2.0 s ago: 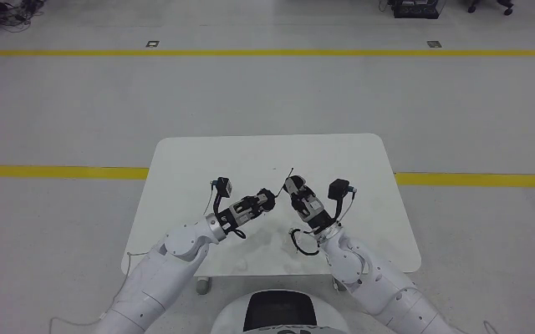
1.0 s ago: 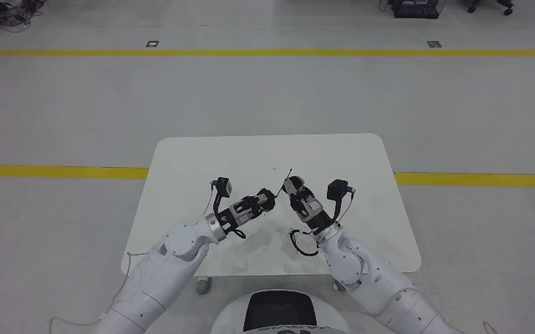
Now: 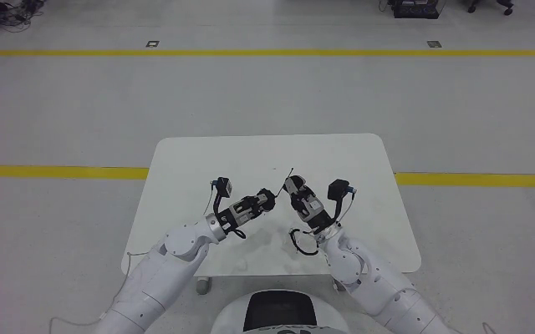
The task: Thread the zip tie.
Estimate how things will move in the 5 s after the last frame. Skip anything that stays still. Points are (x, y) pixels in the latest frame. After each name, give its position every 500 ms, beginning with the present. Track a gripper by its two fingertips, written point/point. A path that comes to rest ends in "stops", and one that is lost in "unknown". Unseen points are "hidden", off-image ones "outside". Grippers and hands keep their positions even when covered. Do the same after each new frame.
robot's right gripper: (286, 178)/(286, 178) (285, 178)/(285, 178) (284, 179)/(284, 179) (287, 180)/(287, 180) (287, 183)/(288, 183) (285, 181)/(285, 181) (281, 183)/(282, 182) (282, 184)/(282, 184) (279, 186)/(279, 186) (279, 186)/(281, 186) (278, 197)/(298, 187)

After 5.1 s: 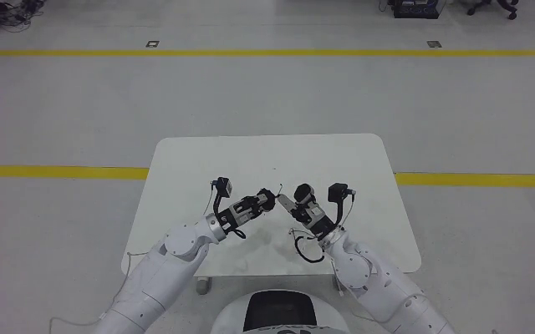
black zip tie: (279, 192) (271, 187) (272, 186) (273, 185) (275, 186) (277, 189) (277, 190) (271, 184) (274, 186) (278, 188) (279, 187)
robot's right gripper: (278, 197)/(299, 187) (287, 191)/(295, 195) (296, 186)/(295, 198) (313, 191)/(294, 212) (309, 192)/(290, 215) (307, 192)/(287, 216) (312, 188)/(286, 215) (316, 184)/(286, 212) stops

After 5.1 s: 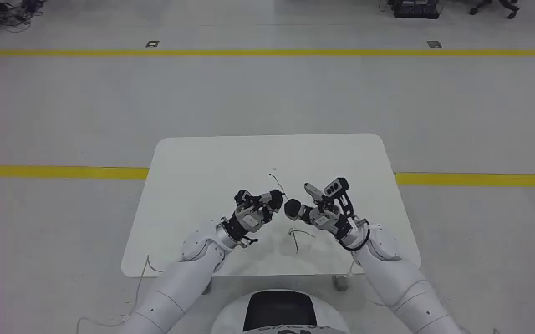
black zip tie: (279, 186) (279, 186) (279, 186) (279, 186) (280, 187) (282, 188) (283, 190) (283, 193) stops
robot's right gripper: (310, 183)/(285, 207) (299, 188)/(285, 201) (295, 190)/(285, 199) (291, 192)/(285, 198) (289, 193)/(285, 197) (287, 196)/(287, 196) (288, 195)/(288, 195) (290, 195)/(290, 196) (289, 196)/(289, 196) stops

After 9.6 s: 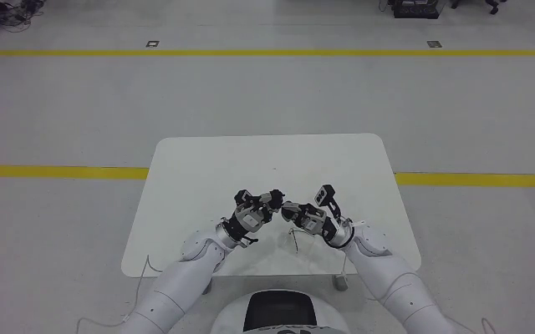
black zip tie: (283, 200) (283, 200) (283, 199) (281, 197) (280, 195) (279, 196) (277, 196) (269, 196) (271, 198) (277, 201) (281, 206)
robot's left gripper: (281, 193)/(280, 192) (281, 193)/(280, 192) (281, 193)/(280, 192) (282, 192)/(282, 192) (279, 187)/(279, 187) (277, 186)/(277, 185) (276, 184)/(276, 184) (266, 185)/(266, 185) (266, 185)/(266, 185) (277, 191)/(276, 190) (286, 203)/(286, 202)
robot's right gripper: (281, 204)/(281, 204) (282, 204)/(281, 204) (307, 185)/(290, 211) (317, 179)/(296, 205) (324, 181)/(309, 201) (338, 178)/(323, 195) stops

